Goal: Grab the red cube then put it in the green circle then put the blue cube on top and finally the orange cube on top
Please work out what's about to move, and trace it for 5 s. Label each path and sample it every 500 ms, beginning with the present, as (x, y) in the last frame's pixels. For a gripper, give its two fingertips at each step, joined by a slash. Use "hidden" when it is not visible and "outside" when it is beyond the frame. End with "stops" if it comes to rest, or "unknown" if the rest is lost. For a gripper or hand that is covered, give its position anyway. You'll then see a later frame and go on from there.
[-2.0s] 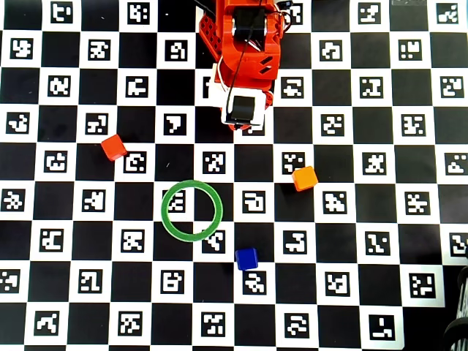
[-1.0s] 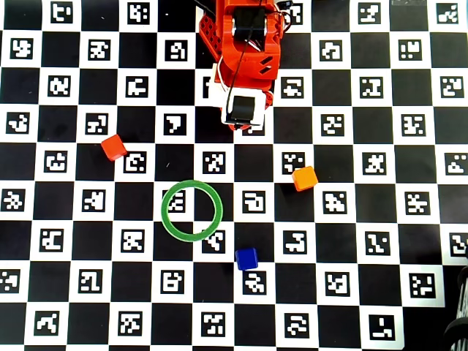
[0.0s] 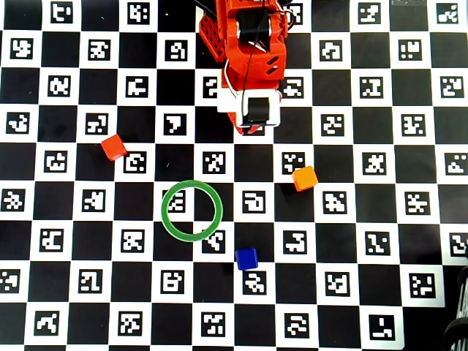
red robot gripper: (249, 134)/(242, 135) (205, 143)/(201, 132) (161, 153)/(159, 130) (125, 165)/(126, 132) (108, 175)/(113, 137) (110, 177)/(110, 137) (117, 173)/(110, 137) (117, 164)/(110, 138) (124, 163)/(118, 142) (140, 174)/(138, 153) (160, 188)/(160, 165)

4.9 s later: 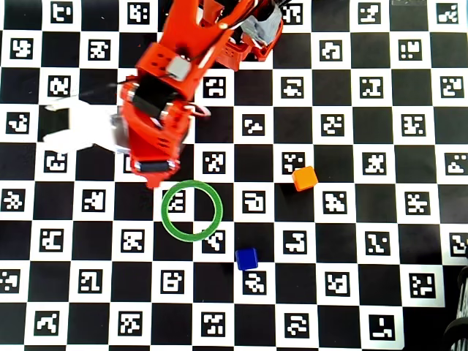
red robot gripper: (153, 184)/(154, 161) (188, 206)/(188, 184) (199, 219)/(198, 197) (193, 222)/(192, 201) (192, 222)/(191, 200) (192, 224)/(192, 200) (190, 227)/(190, 198) (187, 229)/(189, 196) (195, 220)/(197, 185) (241, 240)/(239, 197) (254, 271)/(254, 227)

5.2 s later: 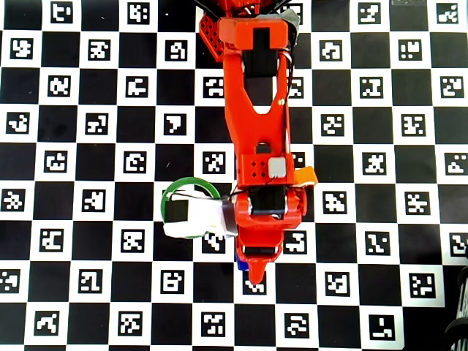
red robot gripper: (255, 284)/(256, 240) (252, 293)/(254, 247) (247, 293)/(248, 247) (251, 298)/(248, 250) (253, 288)/(247, 250) (253, 270)/(248, 246) (243, 253)/(241, 231) (192, 219)/(193, 196) (191, 215)/(191, 193) (196, 220)/(195, 197) (200, 222)/(197, 199)

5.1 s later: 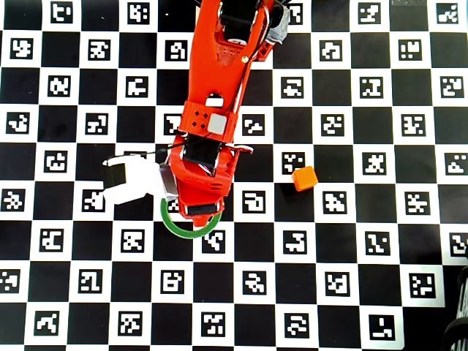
red robot gripper: (200, 222)/(197, 199) (199, 222)/(196, 199) (197, 222)/(195, 199) (197, 224)/(194, 198) (197, 232)/(193, 196) (210, 230)/(208, 190) (261, 217)/(262, 178) (306, 211)/(306, 170) (305, 211)/(306, 167) (311, 212)/(304, 167) (317, 213)/(303, 167)

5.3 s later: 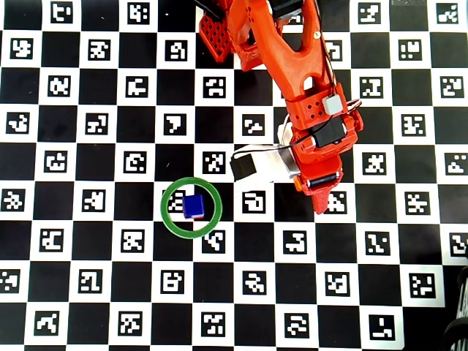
red robot gripper: (320, 214)/(302, 167) (318, 203)/(301, 167) (309, 189)/(299, 166) (280, 198)/(275, 175) (228, 212)/(229, 190) (205, 216)/(205, 194) (202, 223)/(199, 199) (199, 222)/(196, 199) (197, 223)/(193, 197) (196, 229)/(191, 195) (205, 224)/(201, 188)

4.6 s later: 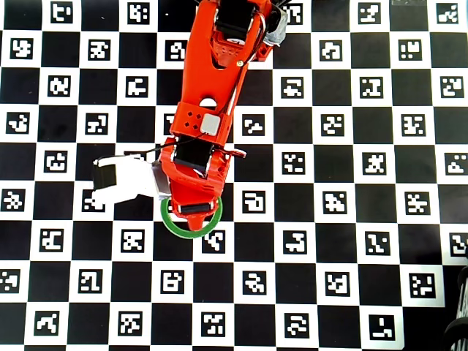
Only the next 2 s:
red robot gripper: (196, 230)/(190, 195) (207, 223)/(204, 186) (219, 216)/(218, 178) (224, 177)/(219, 167) (236, 161)/(229, 158)

